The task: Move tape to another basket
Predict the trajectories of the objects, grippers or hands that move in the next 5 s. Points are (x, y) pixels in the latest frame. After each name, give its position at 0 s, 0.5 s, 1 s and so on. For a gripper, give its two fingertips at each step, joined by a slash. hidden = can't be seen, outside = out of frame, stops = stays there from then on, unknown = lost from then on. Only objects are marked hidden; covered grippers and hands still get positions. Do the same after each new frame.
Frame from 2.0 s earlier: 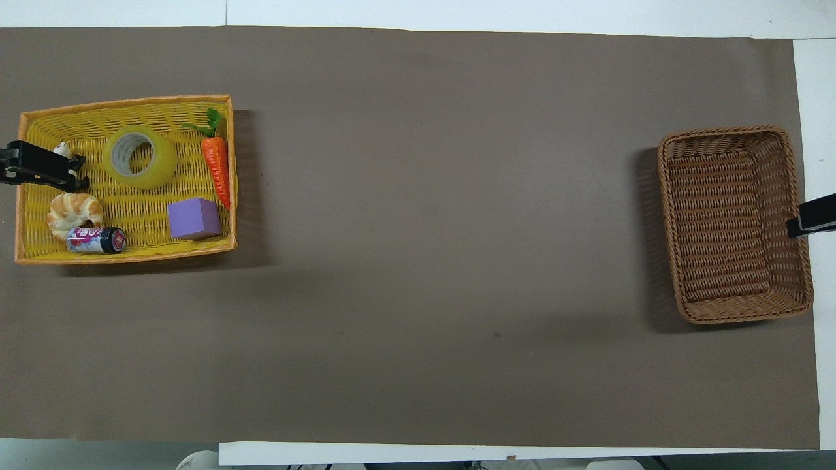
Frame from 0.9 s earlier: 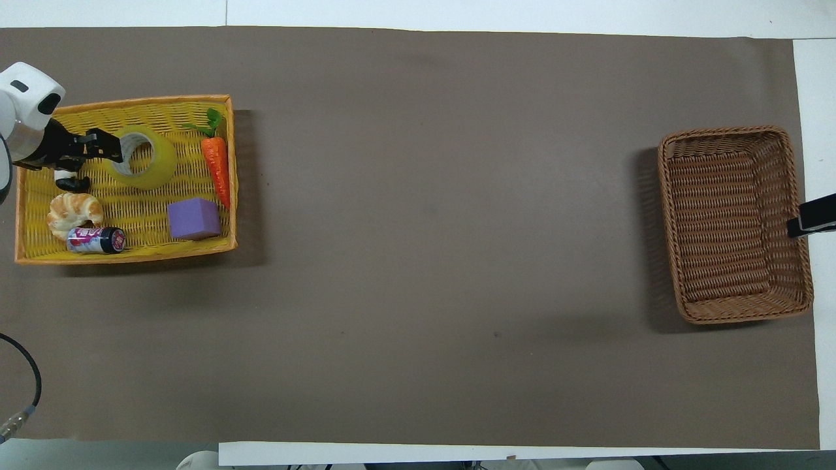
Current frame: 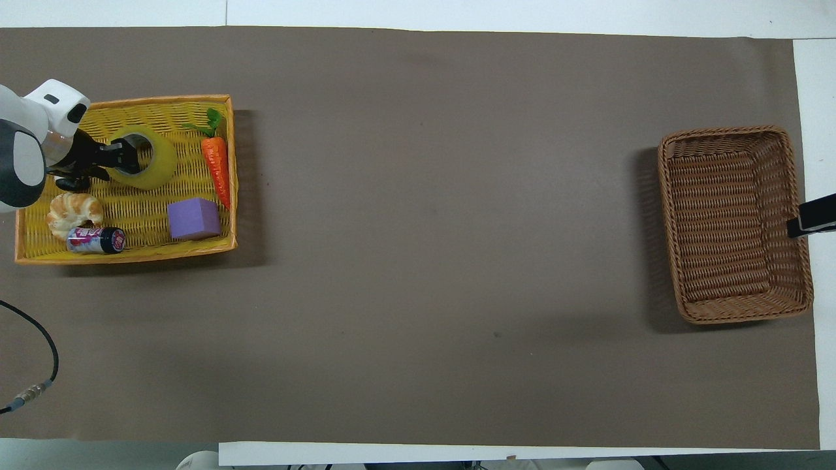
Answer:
yellow tape roll: (140, 157) (145, 157) (170, 115) (336, 132) (379, 141) stops
robot's left gripper: (134, 167)/(105, 175) (131, 166)/(120, 169) (154, 128)/(143, 133) (331, 151)/(320, 157) (360, 157)/(348, 163) stops
robot's right gripper: outside/(794, 229) outside/(794, 229) outside/(794, 229) outside/(794, 229) outside/(780, 229) (713, 190)/(669, 184) (541, 155)/(523, 129) (456, 165)/(443, 133) (444, 171)/(429, 142) (416, 179)/(396, 151) (412, 175)/(394, 149)

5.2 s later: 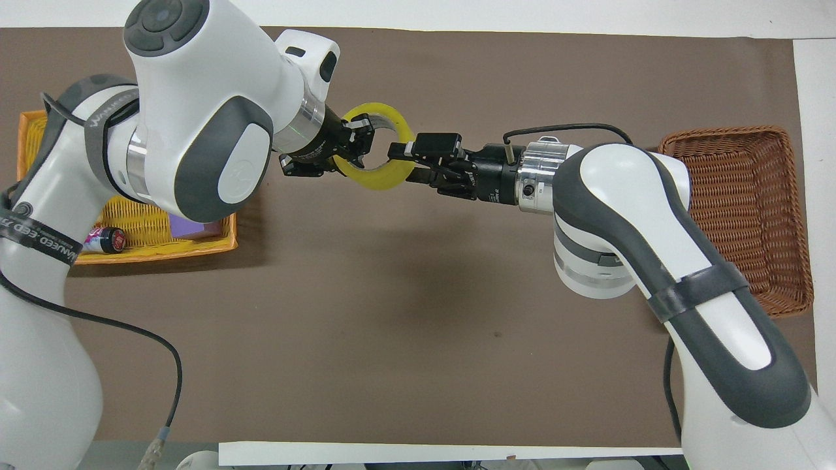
yellow tape roll: (374, 146) (371, 148) (393, 143) (460, 141) (668, 164) (737, 205) (721, 221) (722, 227) stops
robot's left gripper: (357, 161)/(345, 167) (354, 163)/(342, 169) (351, 147)/(310, 168) (104, 93)/(52, 138) outside outside outside outside (7, 204)/outside (21, 197)/outside (25, 199)/outside
robot's right gripper: (408, 173)/(392, 151) (401, 171)/(388, 155) (401, 171)/(389, 154) (479, 155)/(469, 140) (703, 183)/(702, 170) (759, 216)/(759, 210) (748, 228)/(746, 222) (743, 237)/(739, 231) (788, 212)/(768, 211) outside/(818, 192) outside

